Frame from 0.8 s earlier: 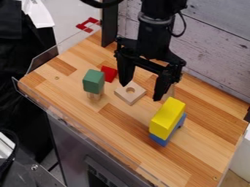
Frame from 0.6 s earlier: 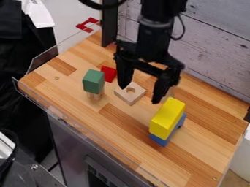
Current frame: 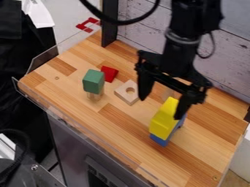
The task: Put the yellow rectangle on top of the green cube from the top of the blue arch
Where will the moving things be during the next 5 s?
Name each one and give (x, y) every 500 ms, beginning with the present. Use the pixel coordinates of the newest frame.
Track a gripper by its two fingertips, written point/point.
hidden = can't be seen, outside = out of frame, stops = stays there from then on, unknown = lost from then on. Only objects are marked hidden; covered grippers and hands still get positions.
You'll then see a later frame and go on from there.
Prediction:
yellow rectangular block: (167, 118) (167, 118) (167, 118) (167, 118) (166, 118) (131, 69) (106, 44) (94, 55) (88, 63) (91, 66) (94, 72)
black robot gripper: (142, 100)/(177, 119) (149, 108)/(184, 128) (143, 108)/(177, 126) (141, 114)/(175, 131) (147, 123)/(169, 134) (117, 77)/(141, 80) (96, 54)/(119, 50) (90, 62)/(106, 53) (87, 69)/(98, 57) (91, 72)/(101, 60) (92, 75)/(106, 60)

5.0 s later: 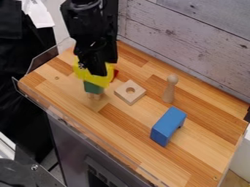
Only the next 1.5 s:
black robot gripper: (92, 75)/(106, 60) (95, 78)/(113, 59) (97, 69)/(120, 50) (105, 81)/(143, 72)

